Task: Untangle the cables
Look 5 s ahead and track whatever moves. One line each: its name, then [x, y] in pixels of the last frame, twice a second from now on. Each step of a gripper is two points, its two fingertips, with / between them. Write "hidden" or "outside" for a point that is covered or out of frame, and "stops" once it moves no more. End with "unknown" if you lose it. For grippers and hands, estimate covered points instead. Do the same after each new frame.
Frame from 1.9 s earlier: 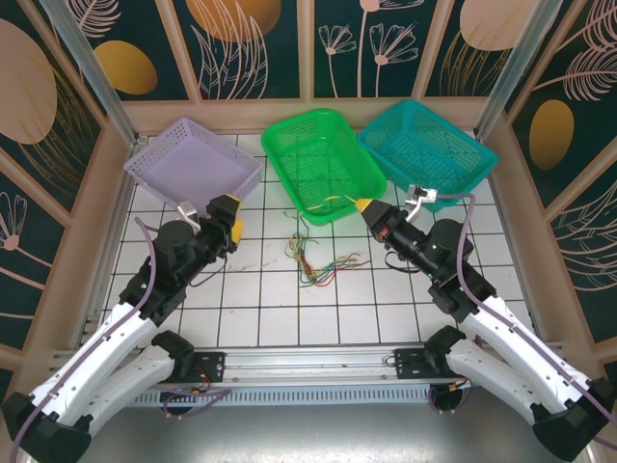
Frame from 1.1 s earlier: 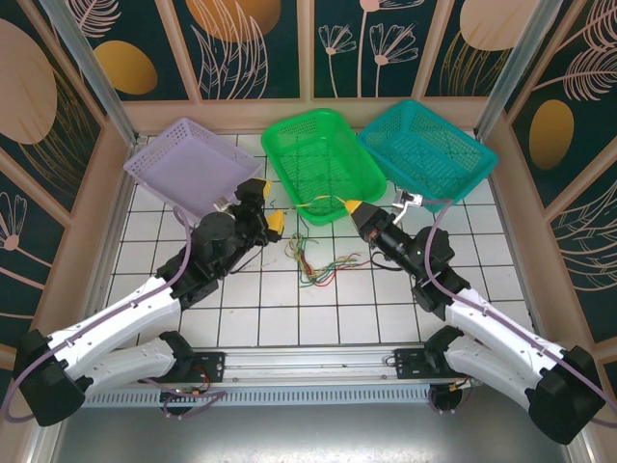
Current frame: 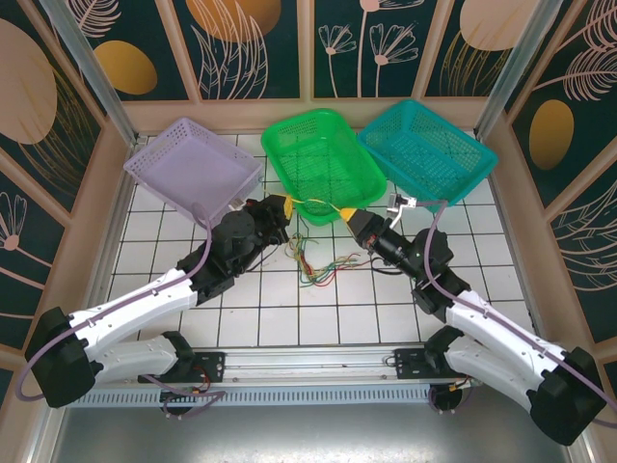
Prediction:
yellow cable: [303, 201] [253, 181] [198, 162] [191, 178] [186, 190] stops
robot's left gripper: [288, 197]/[288, 196] [242, 178]/[242, 178] [191, 152]/[192, 152] [192, 178]/[204, 161] [235, 194]/[248, 180] [292, 263]/[310, 253] [282, 257]/[296, 250] [272, 249]/[282, 242] [284, 245]/[295, 244] [284, 250]/[296, 251] [297, 248]/[297, 249]
robot's right gripper: [343, 211]/[343, 211] [332, 207]/[339, 215] [332, 210]/[341, 217] [331, 214]/[340, 221] [338, 225]/[349, 233] [352, 270]/[362, 281] [348, 270]/[351, 274] [356, 257]/[365, 265] [335, 249]/[345, 255] [321, 252]/[332, 257] [319, 251]/[331, 257]

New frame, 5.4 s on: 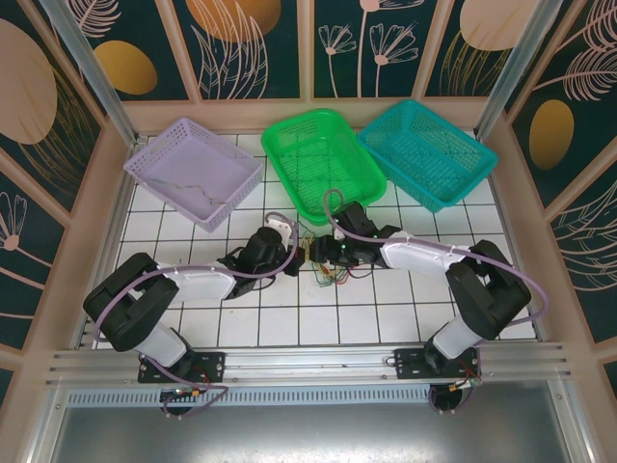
yellow cable: [314, 256] [309, 255] [304, 255] [291, 223] [292, 211] [298, 214] [302, 215] [303, 215] [298, 207] [291, 196] [277, 175]
yellow cable: [316, 258] [313, 255] [309, 251] [299, 220] [301, 210] [303, 209] [307, 209] [308, 209] [305, 190] [301, 166] [290, 145]
yellow cable: [329, 263] [338, 265] [347, 266] [362, 267] stops
green cable: [319, 255] [326, 254] [334, 254] [347, 257] stops
green cable: [326, 270] [335, 270] [343, 269] [358, 271] stops
red cable: [335, 270] [344, 271] [353, 271] [368, 274] stops
red cable: [326, 266] [333, 266] [339, 265] [351, 265] [357, 268] stops
robot's left gripper: [304, 251]/[304, 251] [301, 245]/[301, 245] [280, 245]/[280, 245] [265, 216]/[265, 216] [260, 204]/[260, 204] [274, 210]/[274, 210] [280, 211]/[280, 211] [283, 210]/[283, 210] [281, 205]/[282, 205] [255, 157]/[256, 157] [248, 144]/[248, 144]
robot's right gripper: [313, 255]/[328, 257] [322, 255]/[328, 255] [341, 259]/[348, 260] [350, 261]/[365, 262] [359, 235]/[375, 240] [334, 186]/[345, 196] [297, 183]/[302, 195] [296, 186]/[296, 186] [325, 168]/[325, 168] [331, 192]/[331, 192] [321, 248]/[321, 248]

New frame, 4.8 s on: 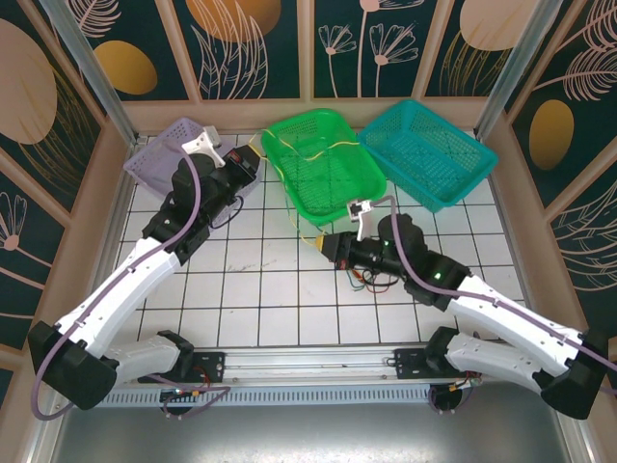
yellow cable: [286, 189] [251, 144] [259, 153] [266, 163] [280, 177] [287, 182] [290, 180] [293, 177] [297, 174] [291, 180] [296, 186]
yellow cable: [299, 150] [267, 115] [280, 134] [288, 140] [303, 144] [313, 152] [312, 156] [308, 158] [305, 161] [303, 162] [309, 162]
robot's left gripper: [252, 148]/[253, 148] [220, 119]/[220, 118] [234, 137]/[234, 136] [241, 142]/[241, 142] [272, 139]/[272, 139] [286, 149]/[286, 149] [287, 150]/[287, 150] [287, 150]/[287, 150] [268, 156]/[268, 156] [259, 167]/[259, 167] [268, 166]/[268, 166]
robot's right gripper: [318, 240]/[318, 240] [328, 272]/[328, 272] [335, 208]/[339, 211] [298, 164]/[296, 173] [320, 164]/[325, 166] [311, 192]/[314, 192] [307, 195]/[309, 194] [304, 196]/[304, 196] [324, 183]/[324, 183] [323, 186]/[323, 186] [313, 205]/[313, 205]

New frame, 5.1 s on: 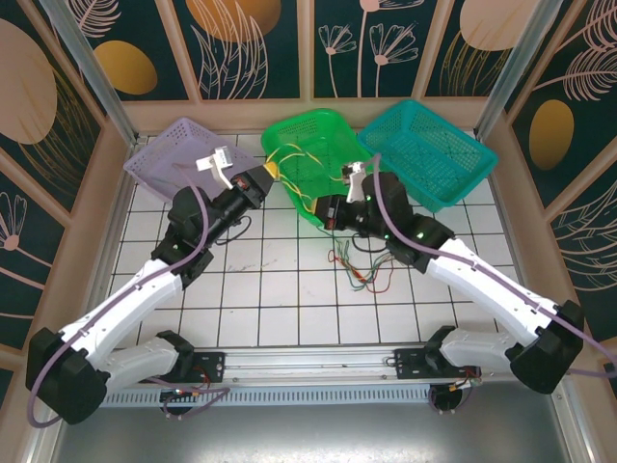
yellow cable: [297, 187] [311, 187] [319, 188] [317, 190] [312, 189] [308, 188] [306, 186] [302, 187] [297, 187] [301, 193] [308, 200]
yellow cable: [310, 162] [325, 163] [334, 165] [335, 168] [335, 167] [334, 166] [332, 164] [328, 163] [321, 159] [316, 162] [313, 170]
robot's left gripper: [272, 164]/[273, 164] [301, 162]/[301, 163] [304, 163]/[304, 163] [305, 163]/[305, 164] [305, 164]/[305, 164] [304, 161]/[305, 161] [302, 162]/[302, 162] [298, 160]/[298, 160] [292, 161]/[292, 161] [286, 156]/[287, 156] [271, 179]/[272, 179]
robot's right gripper: [315, 204]/[315, 204] [335, 181]/[340, 180] [325, 192]/[329, 192] [321, 195]/[323, 195] [319, 199]/[322, 200] [307, 201]/[309, 201] [305, 197]/[306, 197] [296, 199]/[298, 200] [300, 199]/[300, 199] [315, 216]/[315, 216] [336, 220]/[336, 220]

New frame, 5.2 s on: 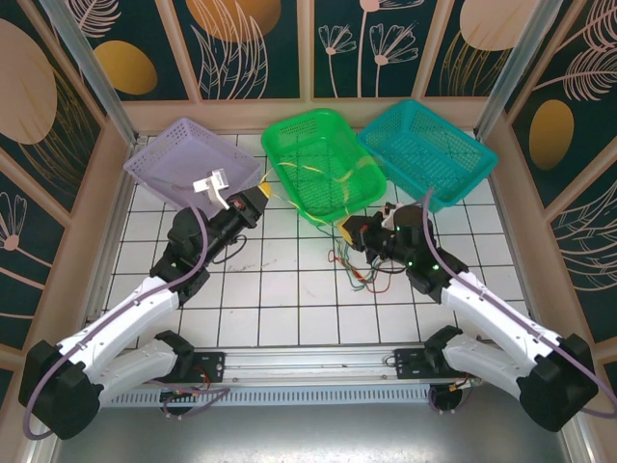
yellow cable: [311, 204] [292, 193] [262, 176] [206, 158] [190, 168] [190, 181] stops
yellow cable: [312, 173] [297, 159] [269, 150] [211, 133] [195, 158] [197, 184] stops
yellow cable: [364, 266] [364, 266] [364, 266] [364, 266] [364, 266] [364, 266] [364, 266] [364, 267] [361, 268] [361, 263] [370, 239]
green cable: [352, 258] [352, 258] [352, 258] [352, 258] [352, 258] [352, 258] [352, 258] [351, 259] [350, 261] [351, 255] [364, 231]
red cable: [357, 268] [357, 268] [357, 268] [357, 268] [357, 268] [357, 268] [357, 268] [356, 269] [354, 271] [353, 264] [346, 254]
robot's left gripper: [265, 184]/[265, 184] [239, 167]/[239, 167] [223, 155]/[223, 155] [166, 140]/[166, 140] [154, 161]/[160, 149] [168, 150]/[179, 136] [304, 244]/[317, 240] [319, 251]/[327, 248] [316, 255]/[328, 254] [317, 253]/[334, 257] [331, 249]/[331, 249]
robot's right gripper: [341, 225]/[341, 225] [367, 257]/[367, 257] [376, 225]/[376, 225] [354, 223]/[354, 223] [350, 224]/[350, 224] [360, 229]/[360, 229] [387, 257]/[390, 261] [344, 246]/[353, 253] [337, 243]/[343, 247] [343, 237]/[343, 237] [344, 232]/[344, 232]

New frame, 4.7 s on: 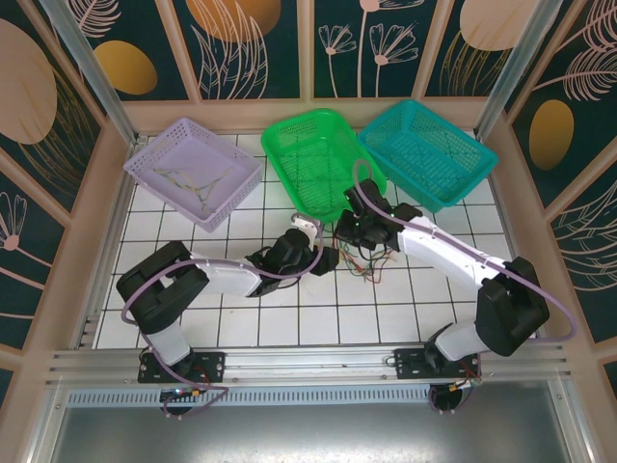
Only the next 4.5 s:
yellow cable: [361, 258] [377, 225] [393, 192] [383, 202] [357, 225] [341, 231] [353, 231] [369, 219] [350, 216] [332, 224]
green cable: [353, 251] [372, 217] [391, 183] [379, 193] [351, 216] [336, 224] [316, 228] [304, 248] [303, 274] [302, 284]
green cable: [363, 262] [372, 260] [380, 258] stops
red cable: [353, 259] [342, 250] [331, 241] [319, 247] [315, 259] stops
robot's left gripper: [322, 248]/[337, 252] [326, 250]/[326, 250] [303, 251]/[304, 251] [282, 248]/[288, 247] [275, 228]/[297, 215] [297, 213]/[316, 200] [293, 207]/[293, 207] [267, 234]/[268, 234] [276, 223]/[294, 208] [299, 210]/[313, 194]
robot's right gripper: [342, 234]/[342, 234] [354, 217]/[354, 217] [407, 158]/[407, 158] [392, 174]/[393, 174] [355, 196]/[355, 196] [342, 202]/[342, 202] [350, 202]/[350, 202] [391, 183]/[391, 183] [352, 193]/[352, 193] [331, 203]/[331, 203]

